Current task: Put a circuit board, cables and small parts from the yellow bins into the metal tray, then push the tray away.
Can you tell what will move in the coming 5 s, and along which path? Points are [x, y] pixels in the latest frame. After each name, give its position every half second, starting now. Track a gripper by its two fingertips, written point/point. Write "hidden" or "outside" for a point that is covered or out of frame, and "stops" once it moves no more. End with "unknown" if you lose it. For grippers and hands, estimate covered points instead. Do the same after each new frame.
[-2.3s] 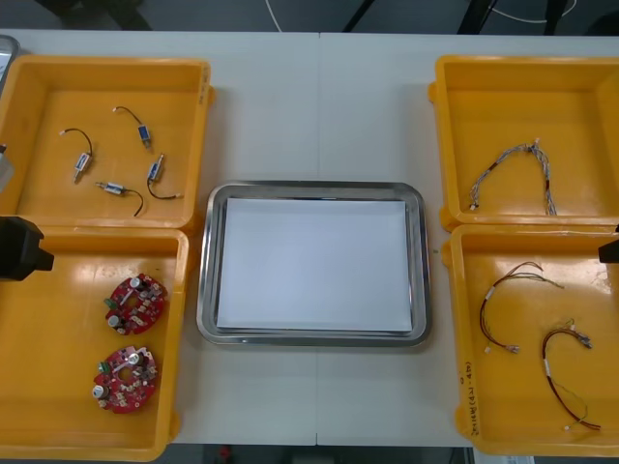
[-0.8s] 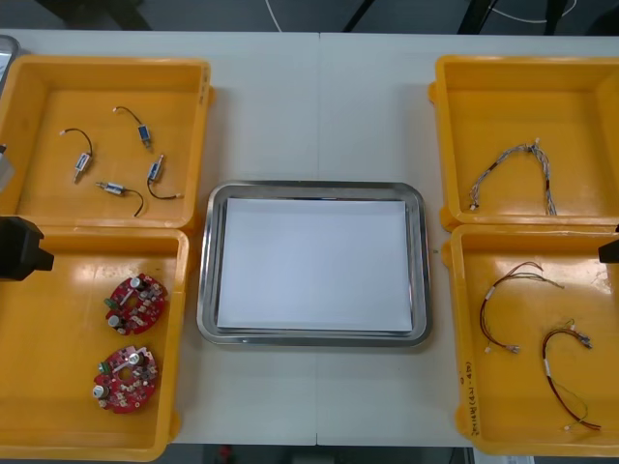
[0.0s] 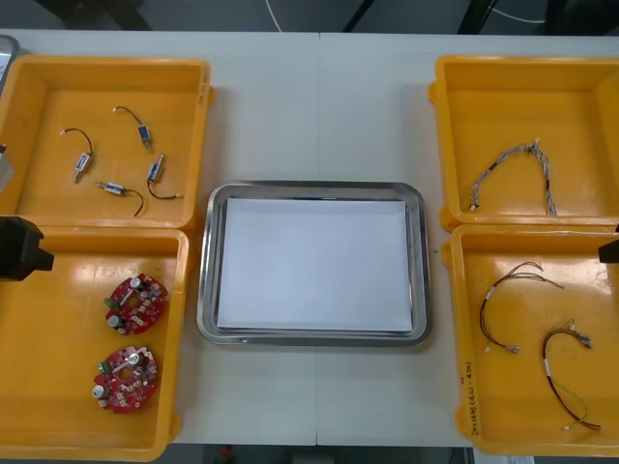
robot's left gripper: [48, 265]/[9, 266] [48, 265]/[9, 266] [48, 265]/[9, 266] [48, 265]/[9, 266] [48, 265]/[9, 266] [49, 274]/[11, 275] [44, 312]/[6, 312] [64, 328]/[29, 327] [87, 356]/[54, 353] [98, 376]/[66, 372] [106, 389]/[75, 385]
robot's right gripper: [600, 257]/outside [600, 257]/outside [600, 257]/outside [600, 257]/outside [600, 257]/outside [599, 257]/outside [606, 281]/outside [595, 331]/outside [581, 340]/outside [553, 349]/[589, 353] [540, 352]/[573, 356]

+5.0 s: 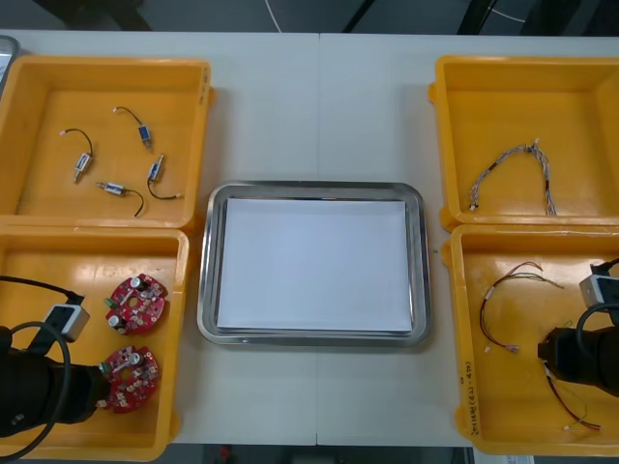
red round circuit board: [126, 379] [126, 379] [123, 376] [111, 345] [99, 315] [102, 288] [164, 277] [226, 266] [256, 282] [259, 290] [262, 290]
red, black and yellow cable: [565, 375] [565, 375] [565, 375] [565, 376] [566, 377] [570, 368] [592, 316] [614, 264] [617, 248] [603, 246] [595, 248]
robot's left gripper: [106, 389]/[75, 385] [111, 394]/[81, 389] [102, 387]/[93, 385] [86, 376]/[76, 375] [62, 334]/[52, 332] [65, 293]/[54, 290] [137, 266]/[126, 264] [207, 268]/[197, 266] [239, 292]/[229, 290] [243, 298]/[234, 296] [253, 301]/[226, 294]
robot's right gripper: [540, 352]/[573, 356] [535, 367]/[568, 371] [527, 371]/[559, 375] [525, 368]/[556, 371] [539, 369]/[540, 369] [548, 372]/[549, 372] [617, 356]/[617, 356] outside outside [596, 243]/[596, 242] [587, 246]/[588, 246]

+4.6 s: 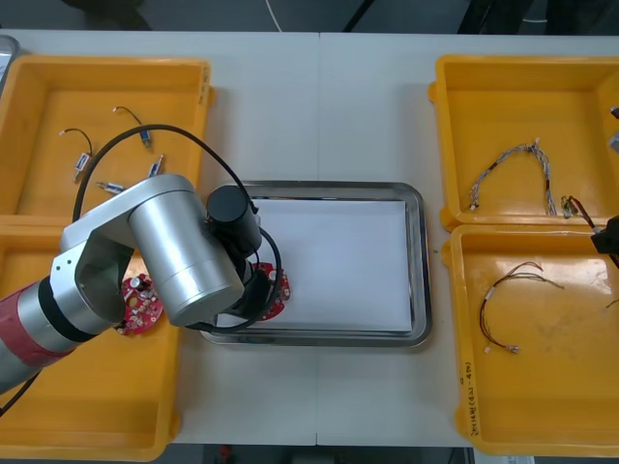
red, black and yellow cable: [600, 246] [594, 248] [595, 246] [582, 241] [513, 234] [420, 238] [387, 256] [372, 276] [368, 289] hidden hidden
robot's left gripper: [242, 300]/[233, 297] [255, 302]/[224, 294] [251, 304]/[218, 296] [214, 251]/[179, 249] [156, 203]/[120, 207] [109, 181]/[73, 184] [89, 177]/[54, 183] [90, 142]/[57, 152] [105, 152]/[75, 164] [98, 147]/[69, 158] [94, 146]/[64, 151]
robot's right gripper: [594, 242]/[595, 242] [587, 246]/[588, 246] [588, 244]/[589, 243] [579, 237]/[579, 236] [511, 227]/[511, 226] [412, 231]/[412, 229] [373, 254]/[373, 253] [378, 276]/[378, 275] [359, 277]/[359, 276] [353, 293]/[353, 292] [347, 314]/[349, 290]

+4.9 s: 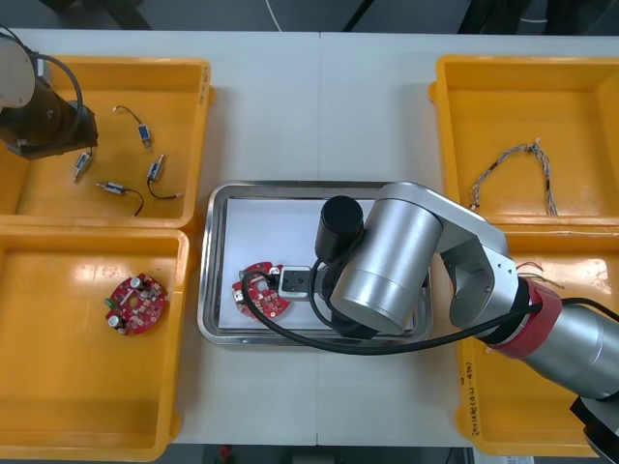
small solenoid with black lead: [82, 158] [82, 158] [82, 152] [81, 147] [79, 142] [101, 133] [178, 162] [232, 185] [251, 203] [256, 214] [260, 221]
robot's left gripper: [94, 144]/[65, 152] [98, 155]/[69, 160] [98, 159]/[89, 161] [95, 162]/[86, 164] [94, 148]/[83, 149] [116, 137]/[105, 137] [191, 157]/[180, 158] [243, 189]/[232, 191] [258, 202]/[247, 204] [263, 218]/[253, 220] [276, 221]/[246, 225]
robot's right gripper: [347, 308]/[348, 296] [348, 314]/[351, 283] [373, 309]/[377, 276] [375, 256]/[385, 223] [404, 173]/[423, 142] [492, 118]/[521, 88] [578, 102]/[614, 83] [617, 112]/outside outside [617, 155]/outside [595, 134]/outside

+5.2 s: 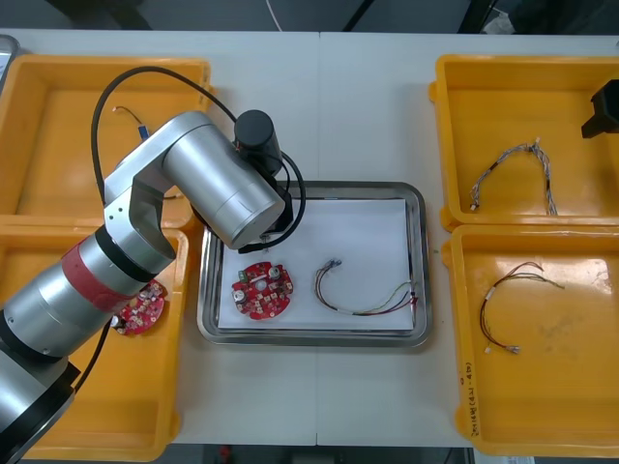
small solenoid with black lead: hidden [119, 191] [119, 191] [119, 191] [119, 191] [119, 191] [119, 191] [119, 191] [119, 191] [116, 188] [109, 180]
white and black twisted cable: [545, 177] [545, 177] [545, 177] [545, 177] [545, 177] [545, 177] [545, 177] [545, 178] [559, 165] [564, 136] [538, 85]
robot's left gripper: [275, 221]/[245, 225] [232, 189]/[199, 197] [162, 144]/[129, 160] [132, 144]/[102, 162] [121, 141]/[95, 161] [128, 153]/[106, 174] [132, 169]/[111, 190] [134, 179]/[114, 200] [138, 181]/[118, 201] [126, 187]/[120, 194] [118, 175]/[111, 182]
robot's right gripper: [583, 138]/[617, 137] [549, 166]/[578, 168] [540, 171]/[569, 173] [537, 189]/[565, 192] [534, 192]/[562, 195] [535, 192]/[563, 195] [534, 193]/[557, 196] [545, 195]/[545, 195] [560, 181]/[561, 181] [569, 147]/[569, 147] [552, 95]/[552, 95]

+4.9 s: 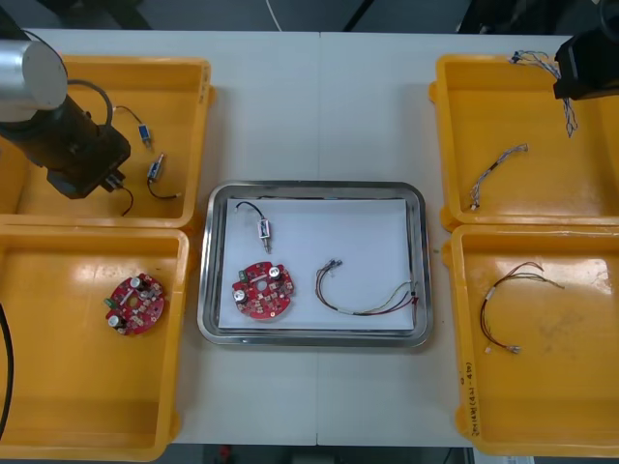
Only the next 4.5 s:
small solenoid with black lead: [113, 184] [93, 163] [100, 143] [118, 142] [123, 143] stops
white and black twisted cable: [552, 83] [479, 90] [405, 141] [364, 193] [349, 224] [349, 231] [353, 231] stops
robot's left gripper: [121, 183]/[115, 189] [101, 161]/[92, 166] [107, 136]/[96, 140] [132, 138]/[120, 141] [135, 138]/[123, 141] stops
robot's right gripper: [557, 97]/[557, 97] [486, 99]/[487, 99] [415, 143]/[416, 142] [380, 198]/[380, 197] [358, 223]/[358, 222] [355, 230]/[355, 230] [363, 228]/[363, 228] [360, 235]/[362, 223] [359, 244]/[363, 215] [371, 249]/[376, 219]

